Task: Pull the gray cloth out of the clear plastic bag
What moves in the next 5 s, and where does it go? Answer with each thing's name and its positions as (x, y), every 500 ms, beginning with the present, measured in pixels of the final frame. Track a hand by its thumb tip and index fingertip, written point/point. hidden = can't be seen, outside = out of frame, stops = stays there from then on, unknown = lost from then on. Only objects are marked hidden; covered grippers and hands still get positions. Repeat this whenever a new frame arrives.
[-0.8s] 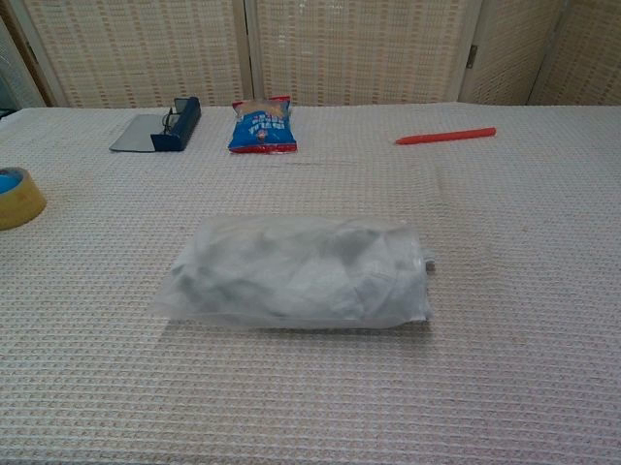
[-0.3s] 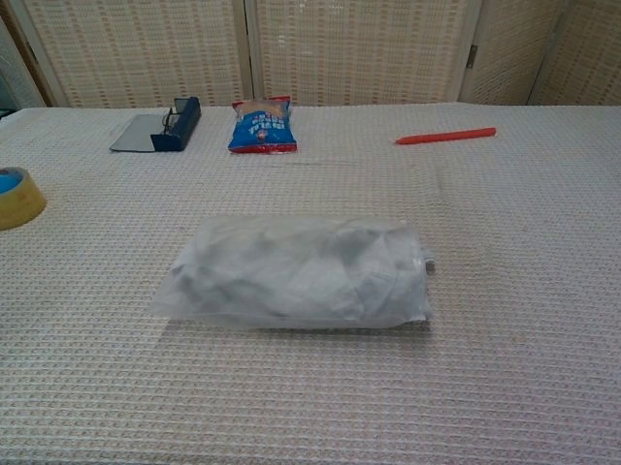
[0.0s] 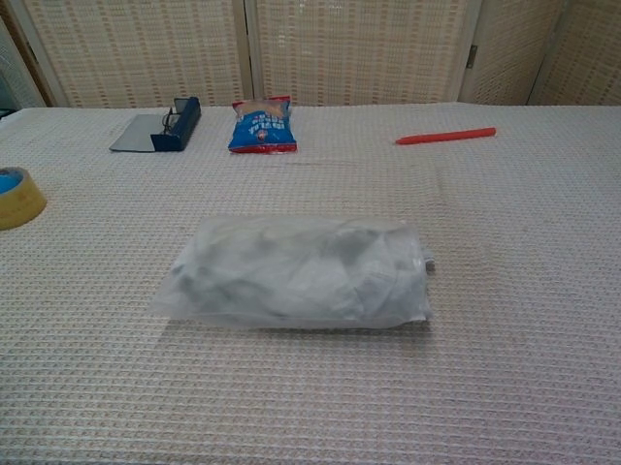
left robot hand: outside outside (131, 333)/(150, 280) (158, 329)/(166, 297) (178, 313)/(175, 303) (182, 309)/(178, 304) (182, 309)/(178, 303) (178, 304)/(173, 299) (173, 300)/(168, 294) (171, 296)/(167, 291) (170, 293)/(166, 287)
right robot hand: outside outside outside outside outside outside (619, 271)/(576, 214) (523, 280)/(490, 230) (470, 280)/(446, 238) (433, 275)/(421, 240) (414, 272)/(409, 240)

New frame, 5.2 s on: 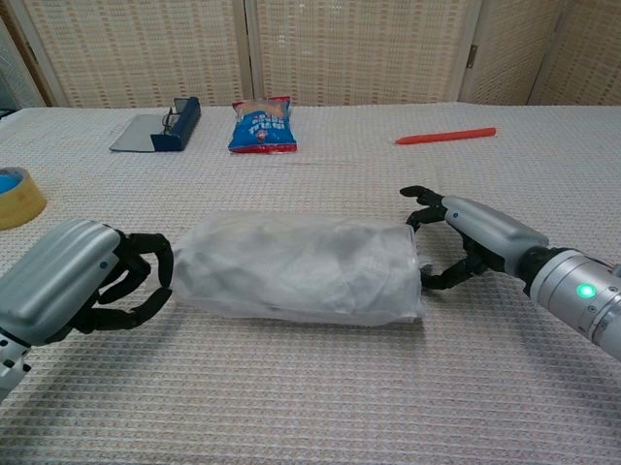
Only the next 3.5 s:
clear plastic bag: (296, 268) (292, 265) (279, 261) (249, 255) (209, 248) (183, 249) stops
gray cloth: (300, 269) (296, 266) (353, 268) (442, 259) (534, 243) (558, 248) stops
left robot hand: (169, 291)/(165, 285) (165, 286)/(161, 280) (147, 279)/(143, 274) (116, 271)/(113, 266) (76, 259)/(73, 253) (59, 274)/(83, 186) (2, 275)/(17, 211) outside
right robot hand: (411, 272)/(408, 240) (410, 253)/(406, 241) (478, 230)/(472, 220) outside outside outside outside outside

